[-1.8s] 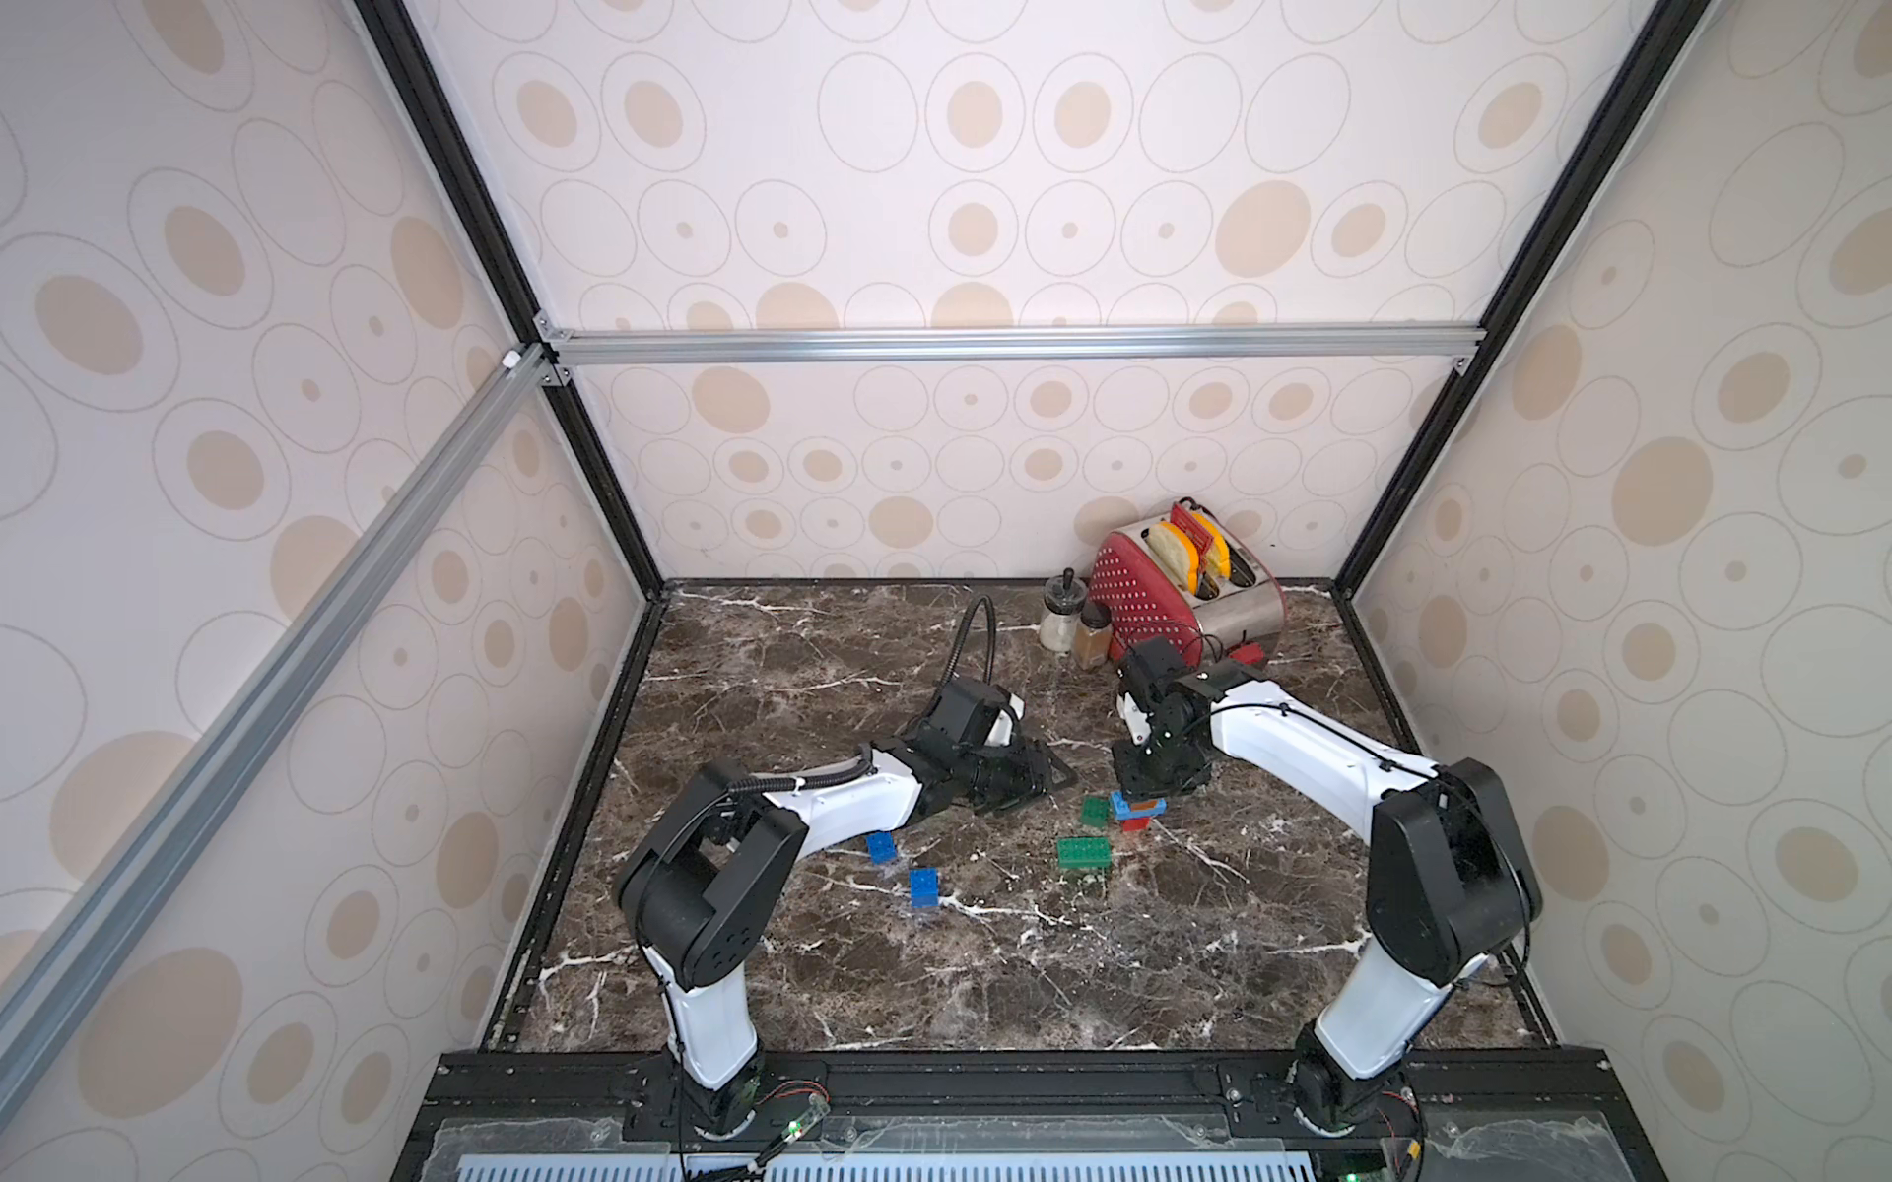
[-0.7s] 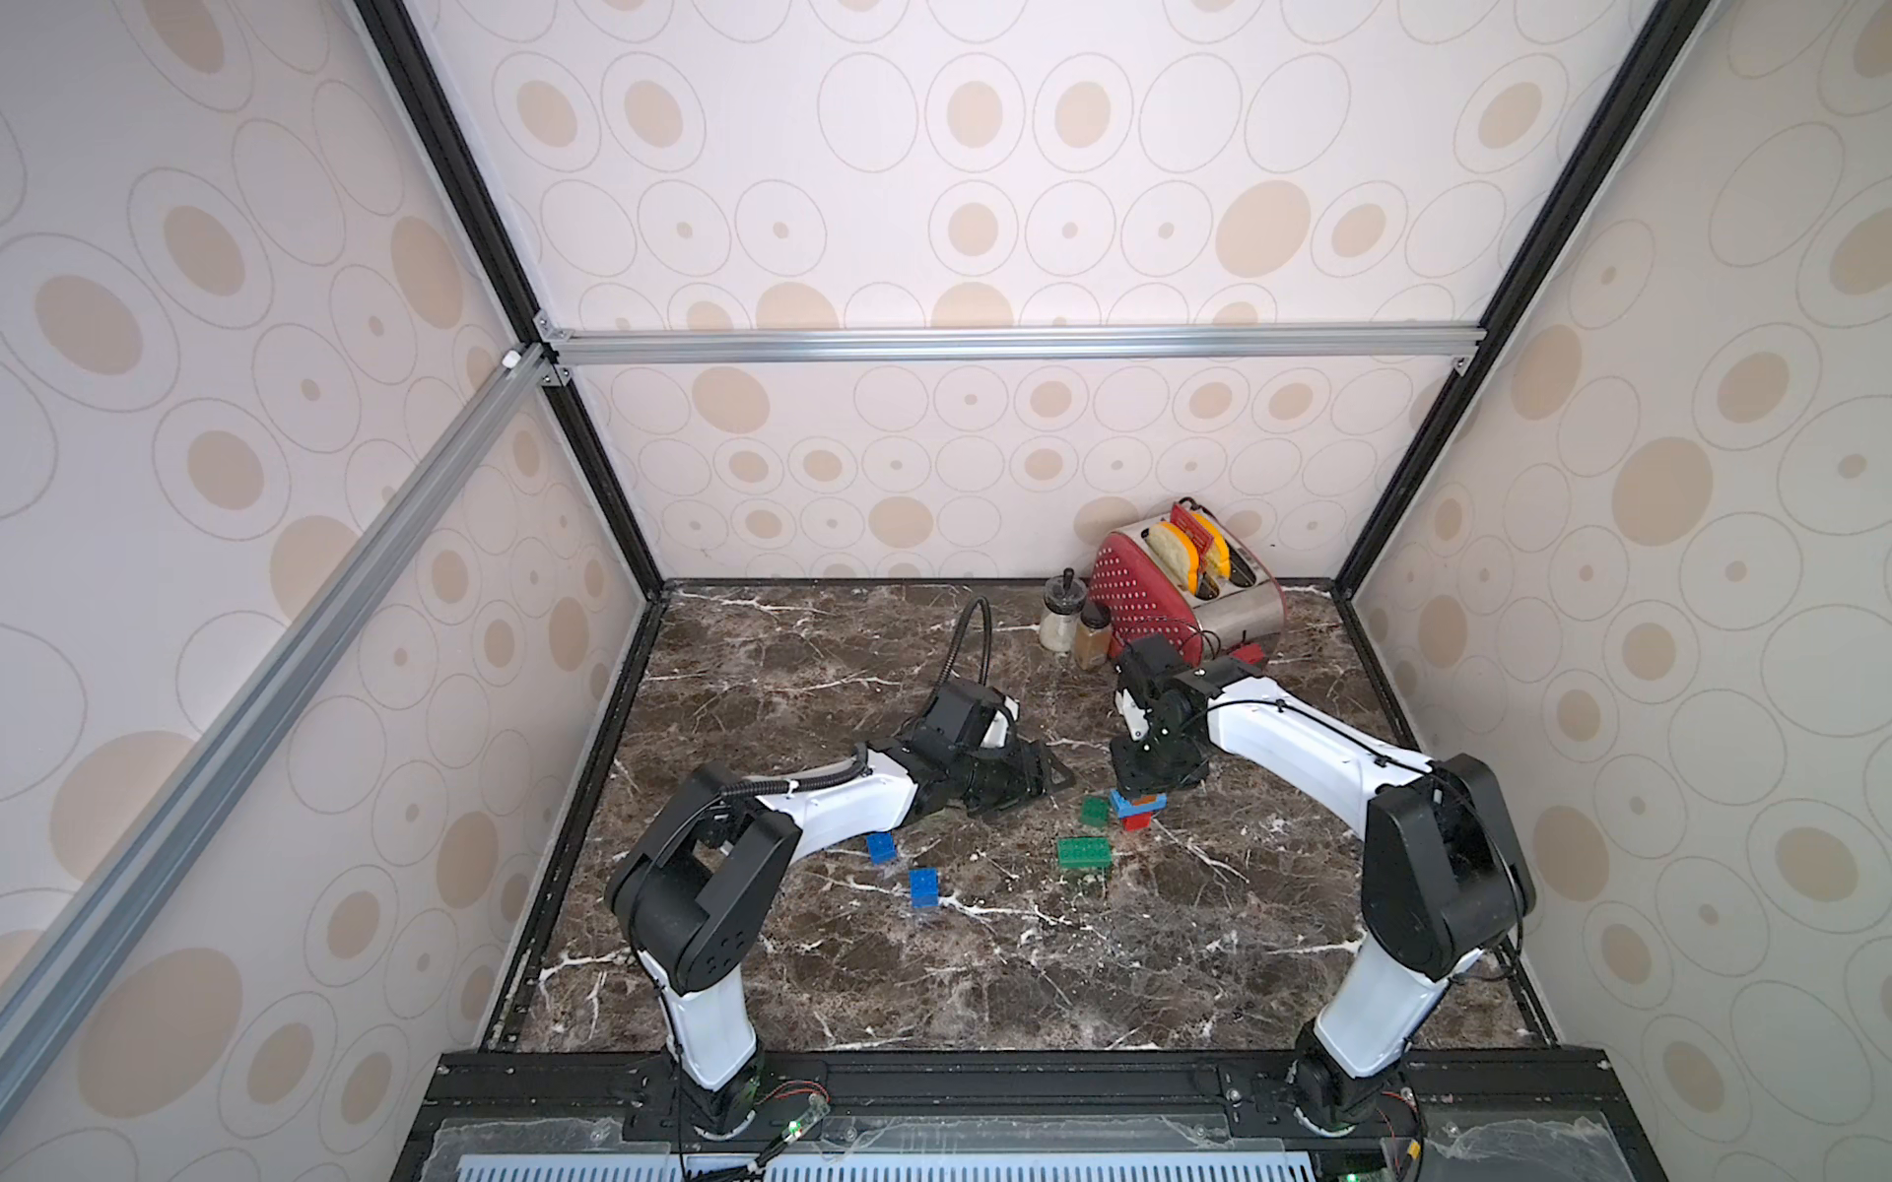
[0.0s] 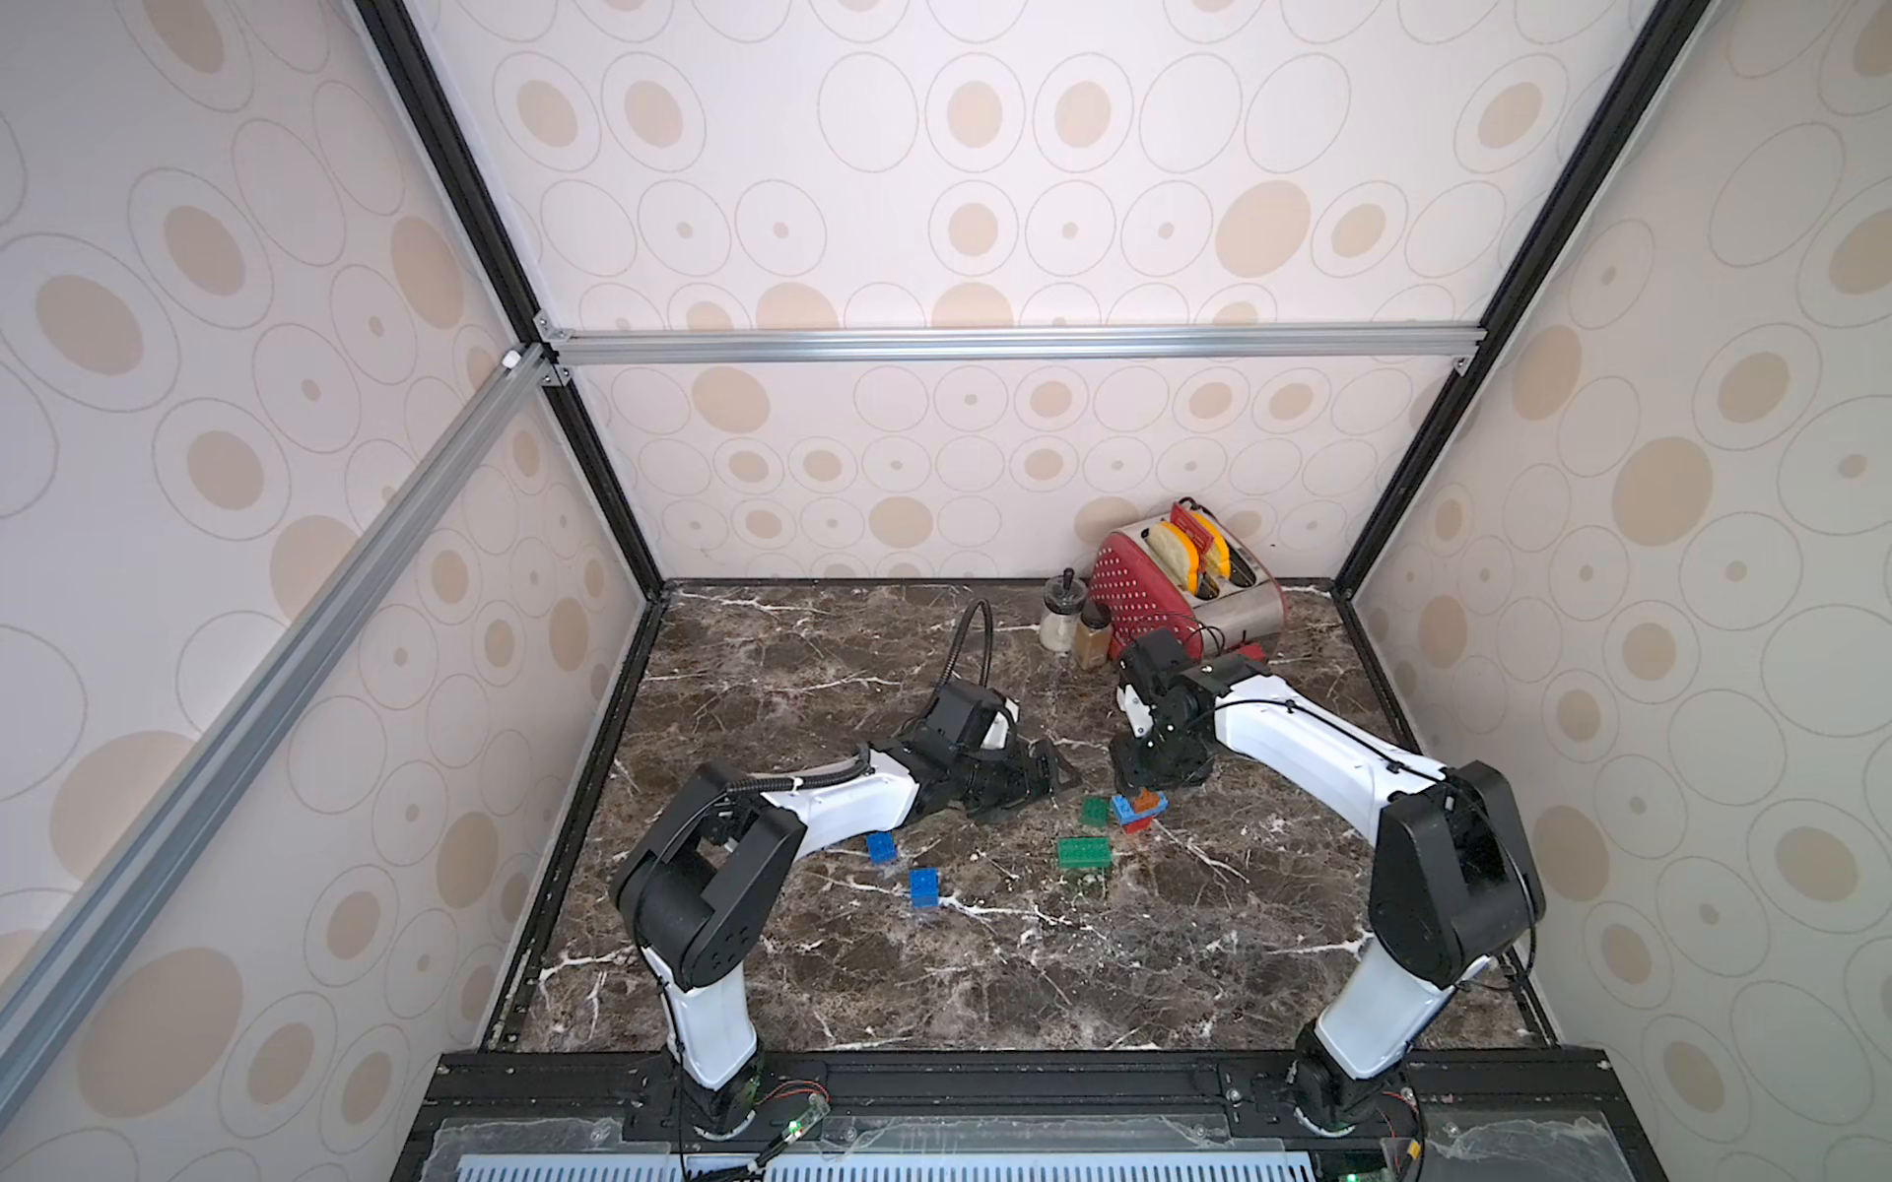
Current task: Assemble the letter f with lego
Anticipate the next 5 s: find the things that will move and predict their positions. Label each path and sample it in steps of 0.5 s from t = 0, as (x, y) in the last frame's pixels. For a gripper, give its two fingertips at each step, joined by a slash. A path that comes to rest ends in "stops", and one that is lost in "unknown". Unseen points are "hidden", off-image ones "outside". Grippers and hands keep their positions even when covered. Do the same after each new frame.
small dark green lego brick: (1094, 810) (1094, 810) (1094, 810) (1094, 814) (1091, 828) (1087, 849) (1082, 869) stops
long green lego brick: (1085, 854) (1085, 854) (1085, 854) (1085, 854) (1085, 863) (1085, 881) (1085, 898) stops
robot's left gripper: (1026, 800)/(1078, 778) (1063, 769)/(1111, 740) (1096, 767)/(1137, 733) (1109, 788)/(1148, 754) (1107, 809)/(1145, 777) (1085, 845)/(1130, 814) (934, 784)/(979, 741) (848, 815)/(906, 771) stops
robot's right gripper: (1119, 788)/(1158, 784) (1151, 750)/(1224, 754) (1174, 753)/(1247, 764) (1173, 755)/(1245, 768) (1170, 755)/(1241, 767) (1161, 757)/(1232, 767) (1086, 805)/(1157, 795) (1059, 837)/(1131, 827) (1037, 863)/(1109, 851) (1044, 867)/(1099, 861) (1056, 869)/(1098, 864)

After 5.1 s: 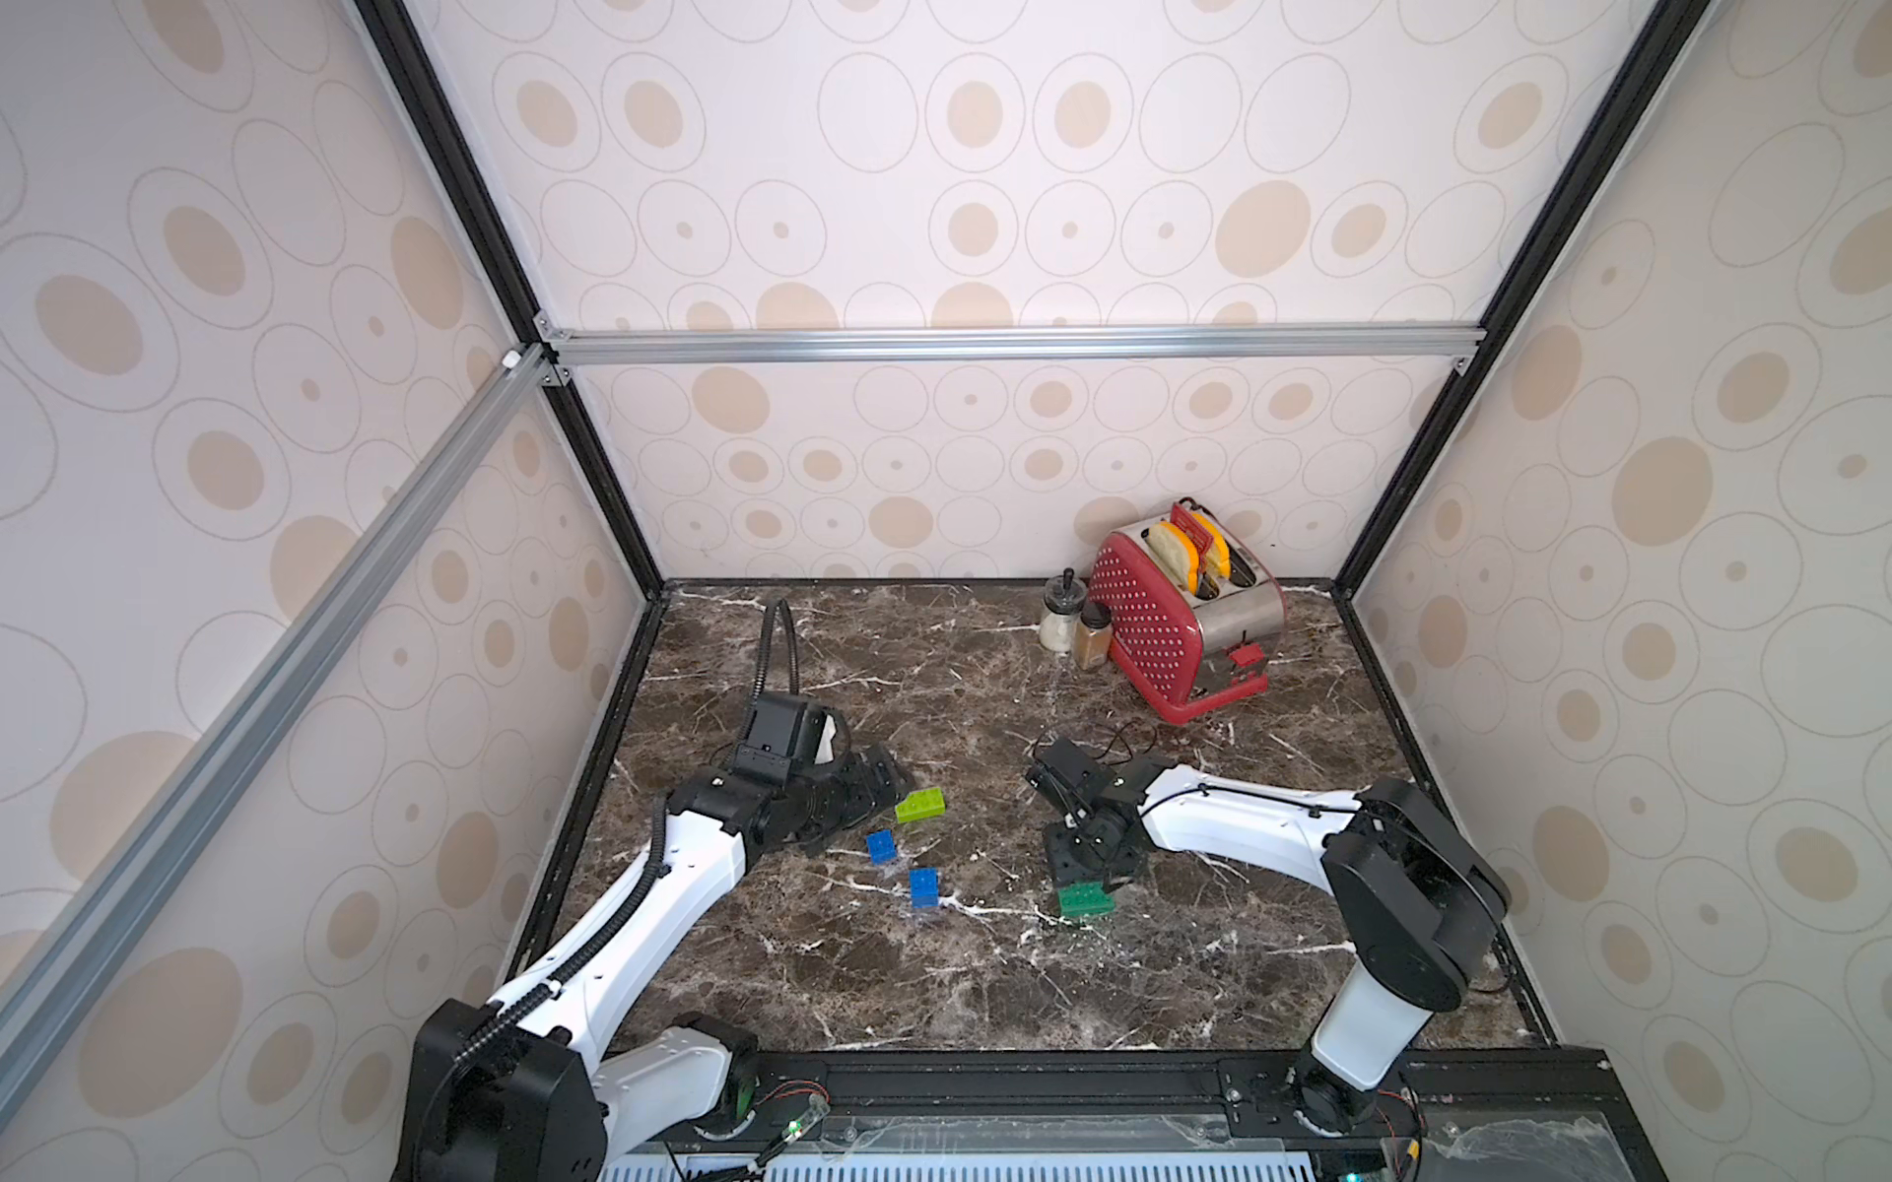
small dark green lego brick: (1082, 869) (1082, 869) (1082, 869) (1104, 823) (1125, 777) (1116, 725) (1102, 683) stops
robot's left gripper: (853, 819)/(911, 781) (857, 820)/(913, 782) (858, 823)/(914, 784) (861, 820)/(916, 782) (959, 809)/(999, 786) (1035, 803)/(1066, 786) (1037, 730)/(1080, 707) (985, 743)/(1025, 715) (963, 763)/(1004, 734) stops
robot's right gripper: (1057, 869)/(1098, 864) (1066, 871)/(1100, 867) (1069, 871)/(1096, 867) (1066, 861)/(1091, 857) (1109, 767)/(1137, 764) (1144, 775)/(1171, 771) (1137, 715)/(1175, 715) (1084, 685)/(1118, 688) (1075, 679)/(1109, 681) stops

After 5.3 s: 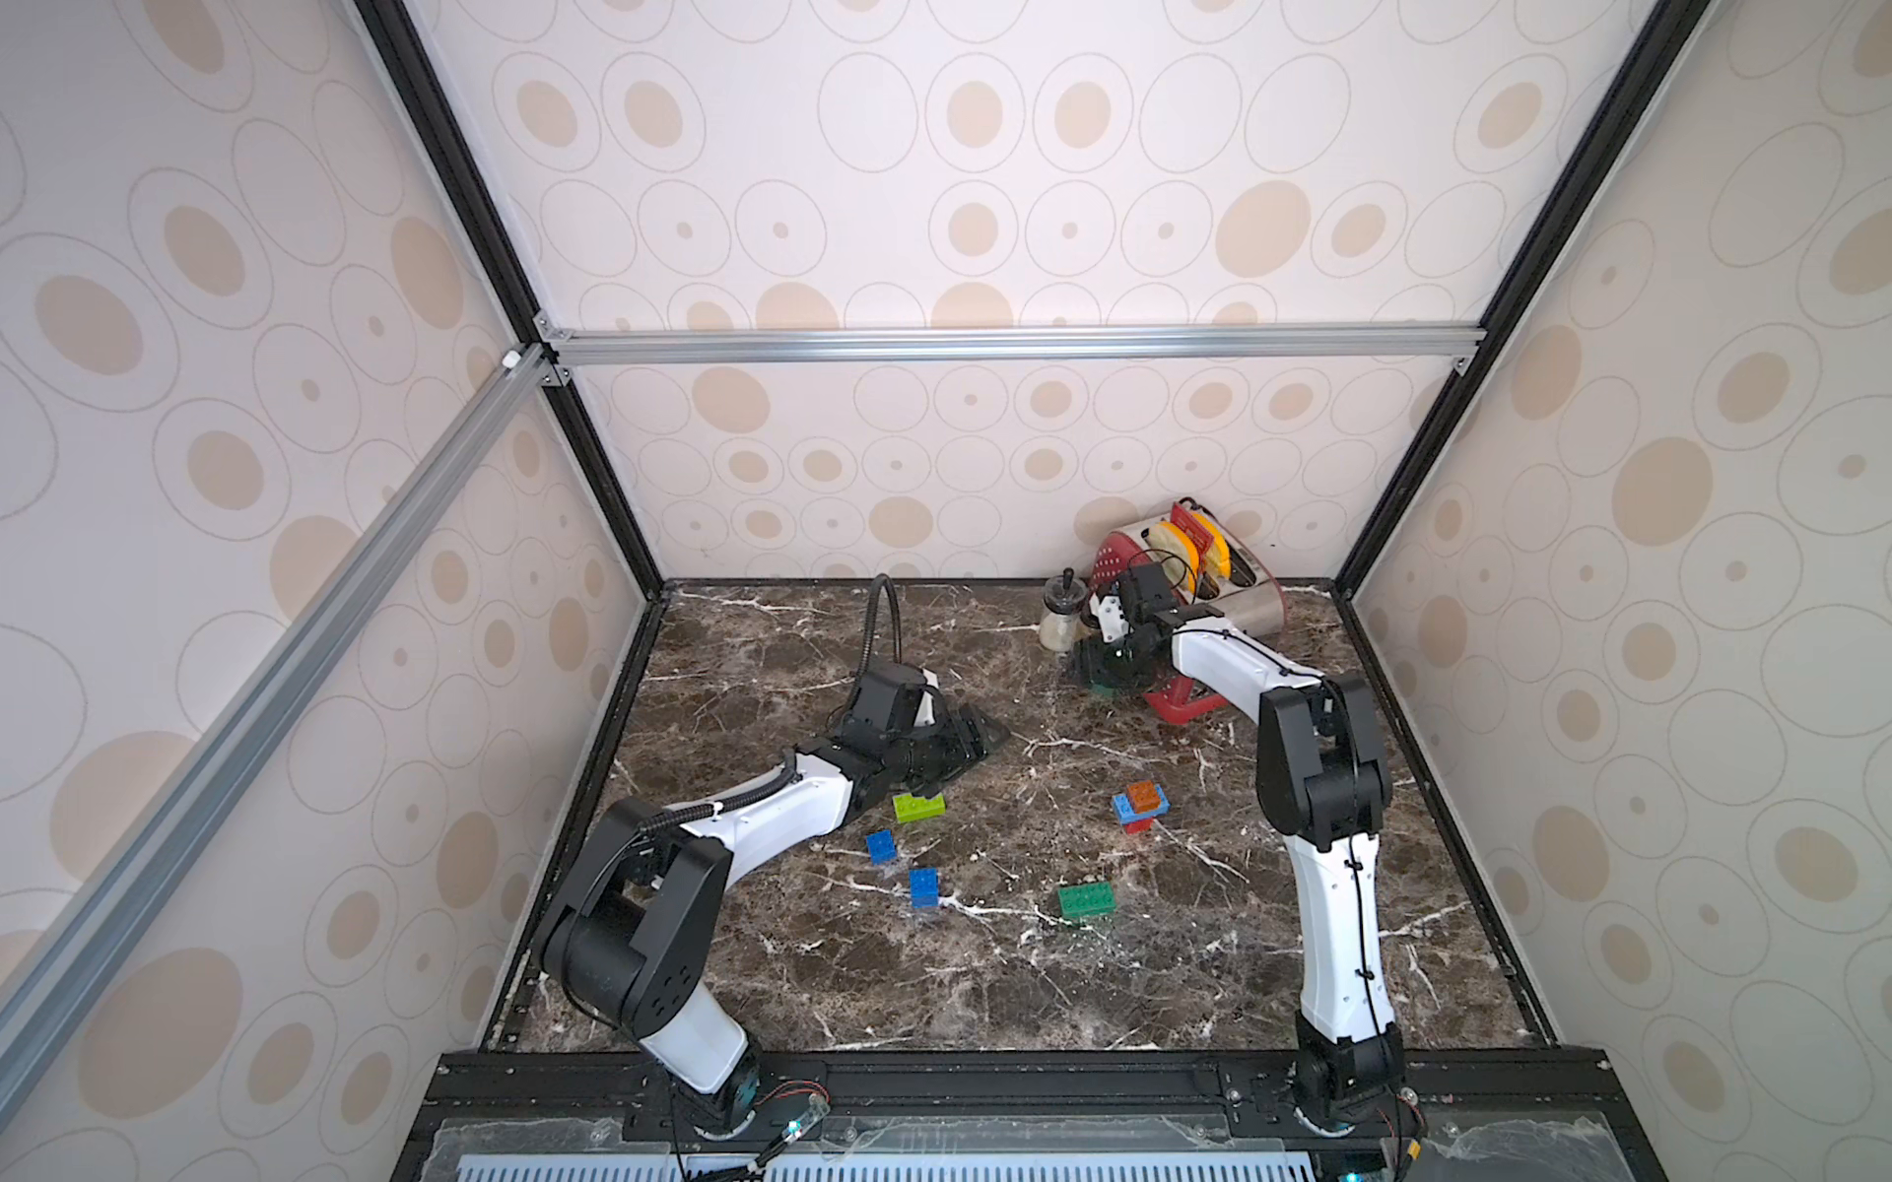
small dark green lego brick: (1100, 689) (1076, 730) (1070, 739) (1070, 739) (1070, 739) (1070, 739) (1089, 739) (1117, 739) (1143, 757) (1152, 776) (1151, 782)
robot's left gripper: (971, 762)/(1009, 734) (970, 763)/(1008, 734) (915, 773)/(973, 737) (890, 786)/(952, 751) (887, 795)/(946, 760) (890, 803)/(947, 768) (894, 803)/(949, 768) (946, 808)/(991, 784) (1046, 816)/(1076, 802) (1088, 814)/(1114, 804) (1101, 809)/(1122, 801)
robot's right gripper: (1068, 677)/(1104, 679) (1040, 725)/(1077, 725) (1044, 714)/(1105, 708) (1051, 726)/(1106, 723) (1046, 737)/(1082, 738) (1052, 735)/(1080, 737) (1058, 737)/(1078, 738) (1064, 698)/(1086, 696) (1134, 766)/(1158, 762) (1143, 775)/(1166, 770) (1142, 783)/(1165, 778)

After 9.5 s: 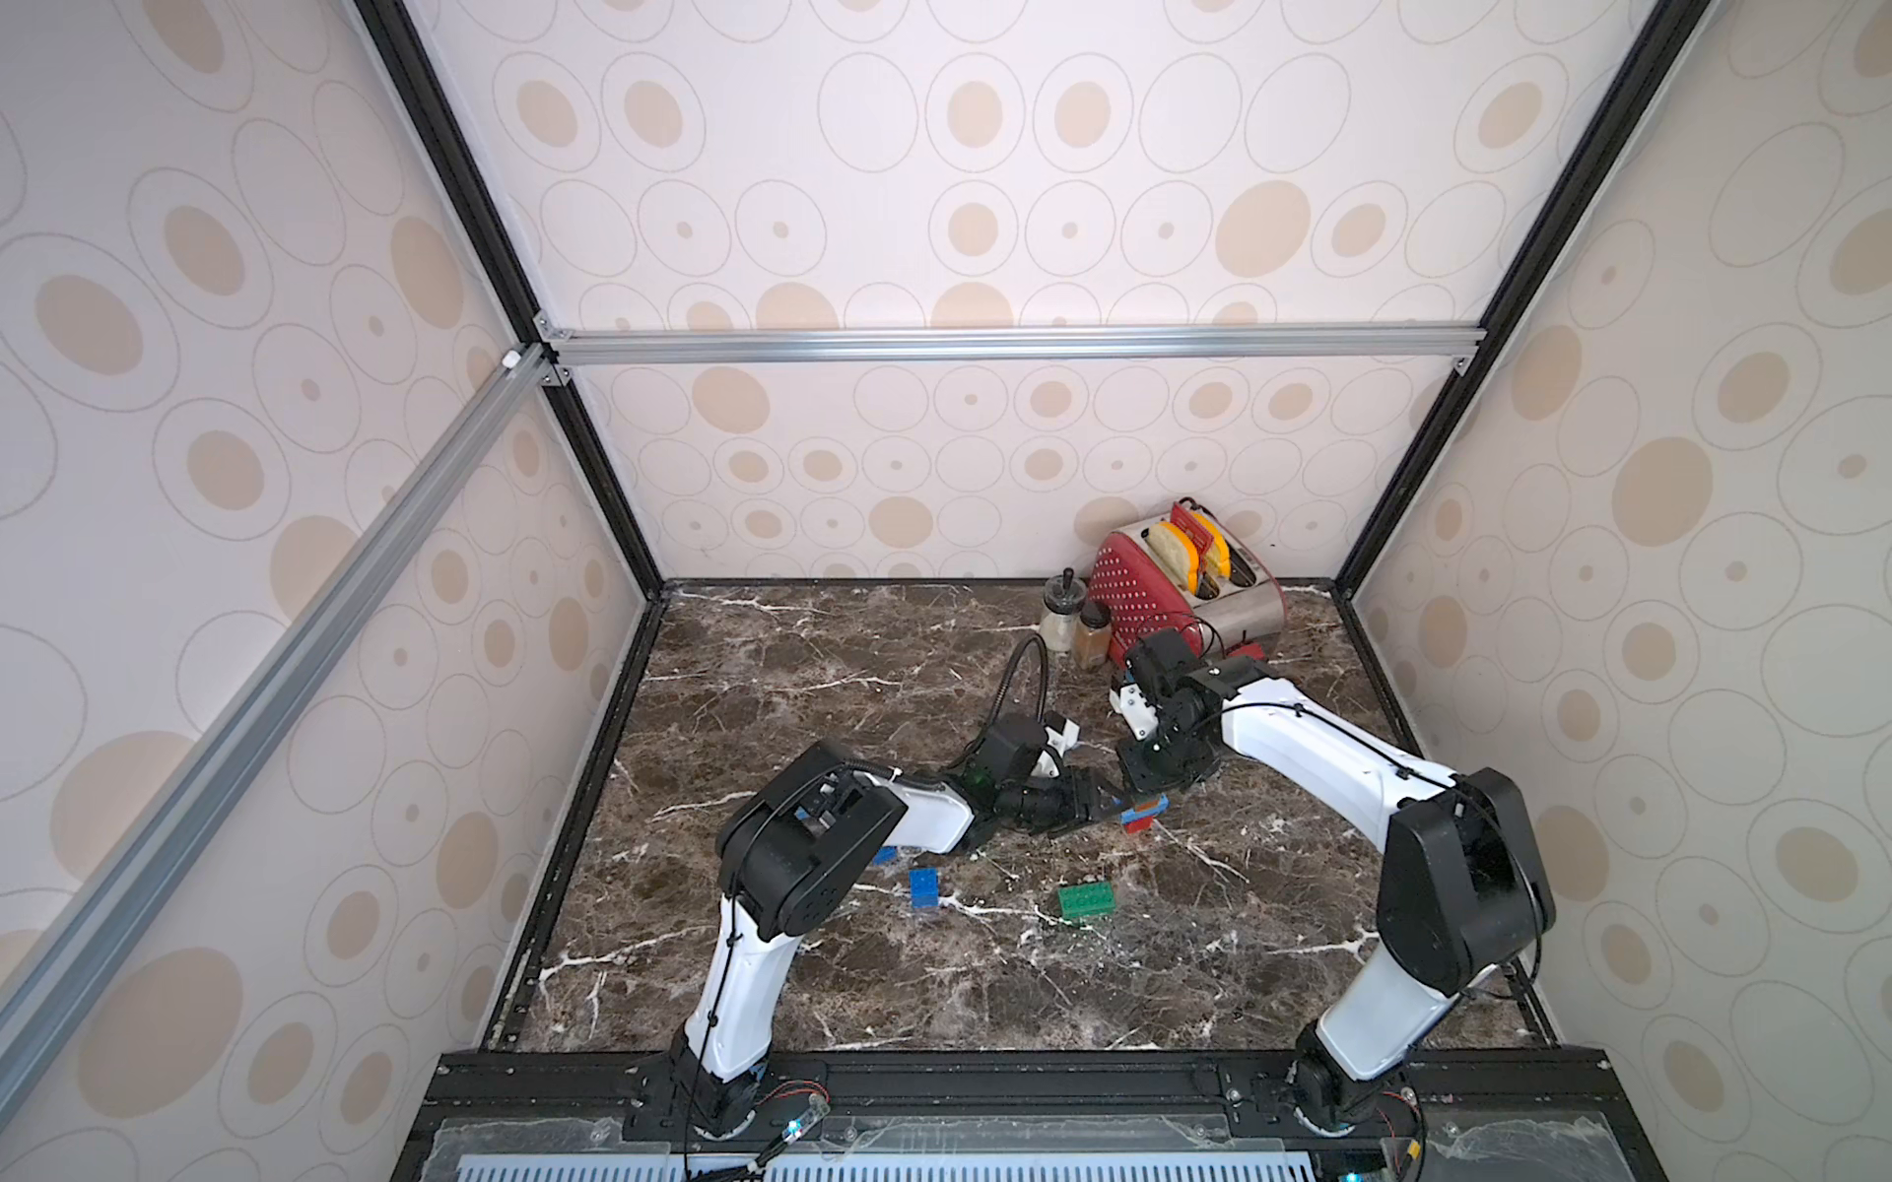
robot's left gripper: (1104, 815)/(1132, 804) (1068, 791)/(1100, 779) (995, 802)/(1038, 785) (982, 806)/(1027, 788) (980, 806)/(1026, 788) (966, 804)/(1027, 781) (932, 789)/(1001, 765) (882, 793)/(952, 764) (880, 800)/(948, 772) (883, 812)/(950, 783) (896, 836)/(954, 804)
robot's right gripper: (1127, 790)/(1148, 785) (1126, 788)/(1148, 783) (1105, 784)/(1128, 781) (1094, 782)/(1118, 780) (1087, 782)/(1129, 779) (1091, 752)/(1167, 743) (1117, 803)/(1194, 794) (1070, 888)/(1144, 872) (1058, 896)/(1120, 887) stops

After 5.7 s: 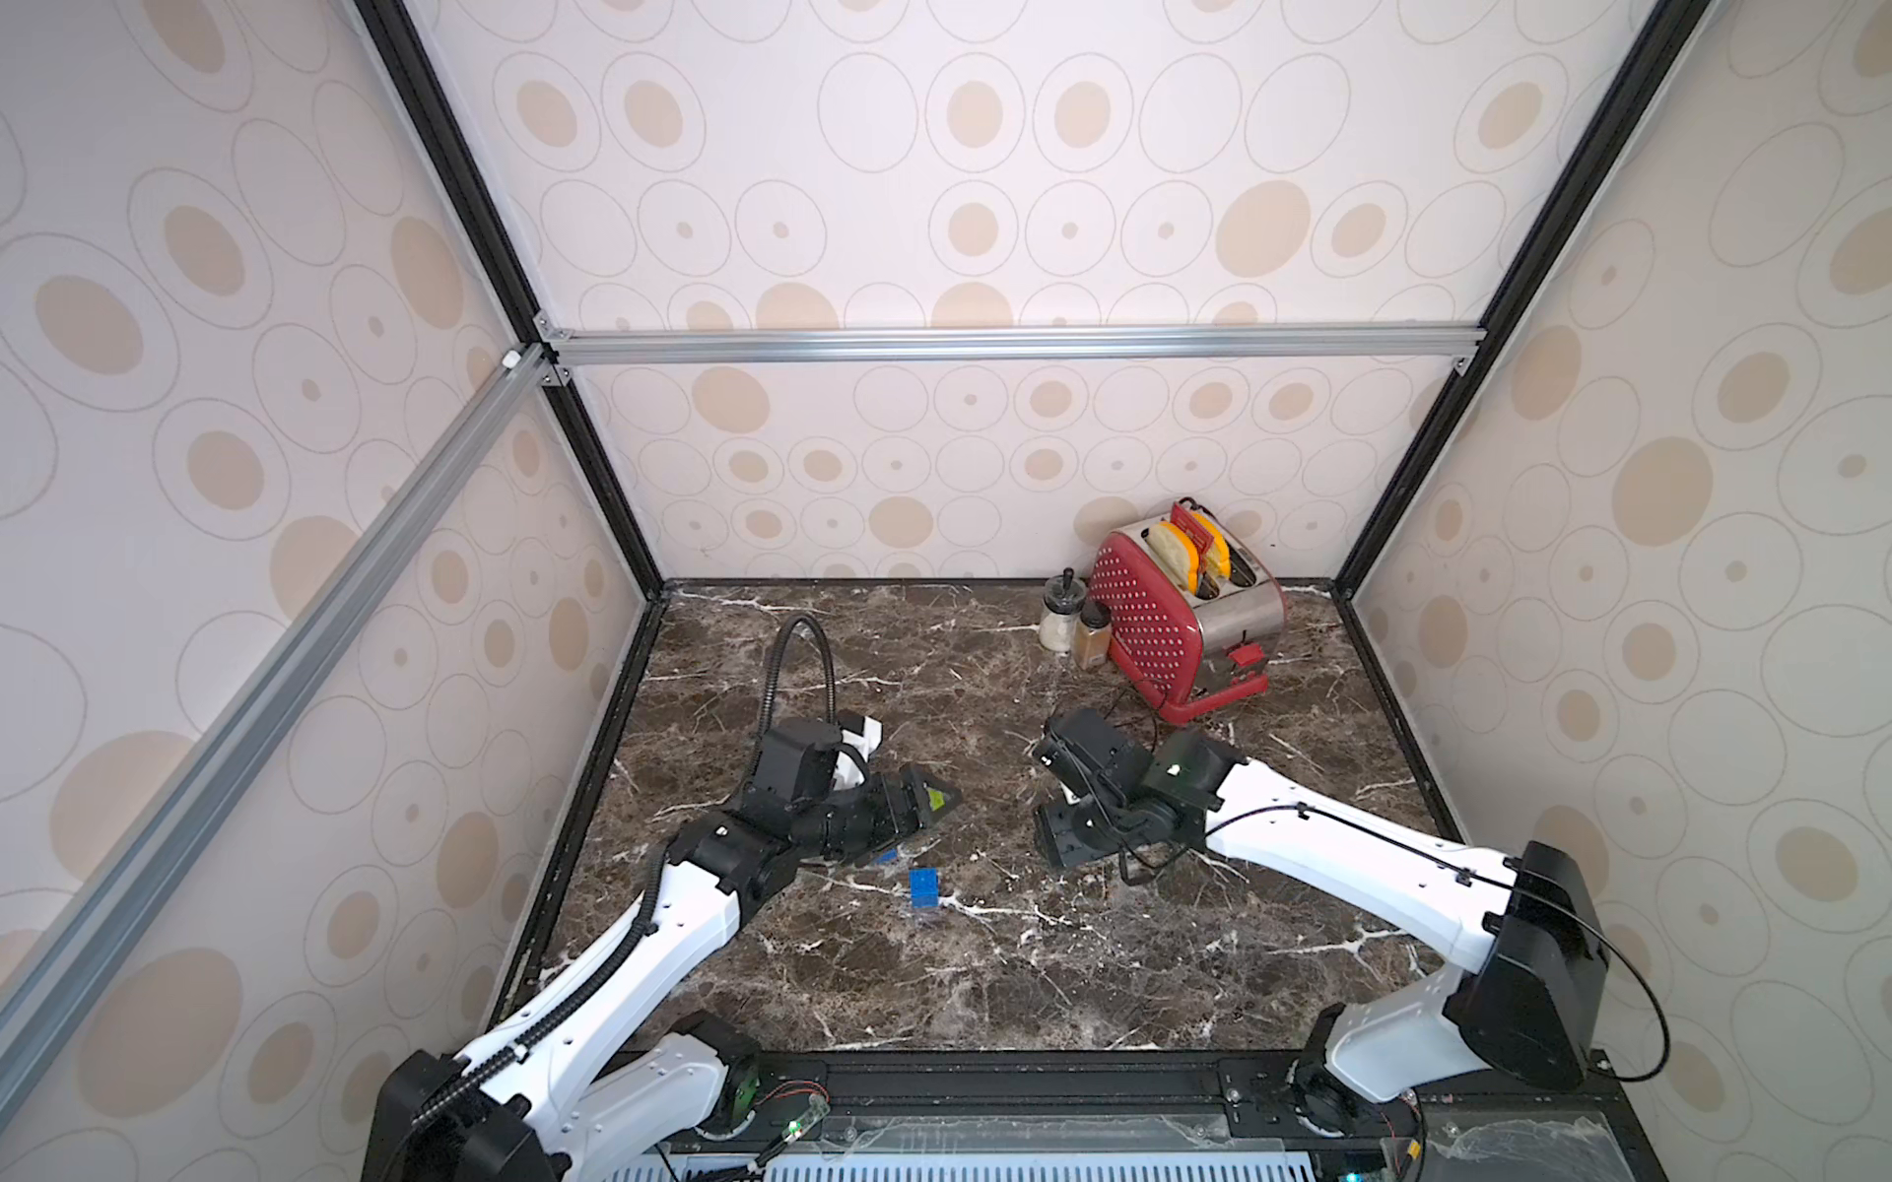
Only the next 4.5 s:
robot's left gripper: (913, 823)/(958, 796) (989, 804)/(1024, 785) (1028, 799)/(1051, 784) (1068, 810)/(1089, 798) (1072, 816)/(1090, 805) stops
robot's right gripper: (1042, 843)/(1091, 830) (1111, 784)/(1162, 781) stops

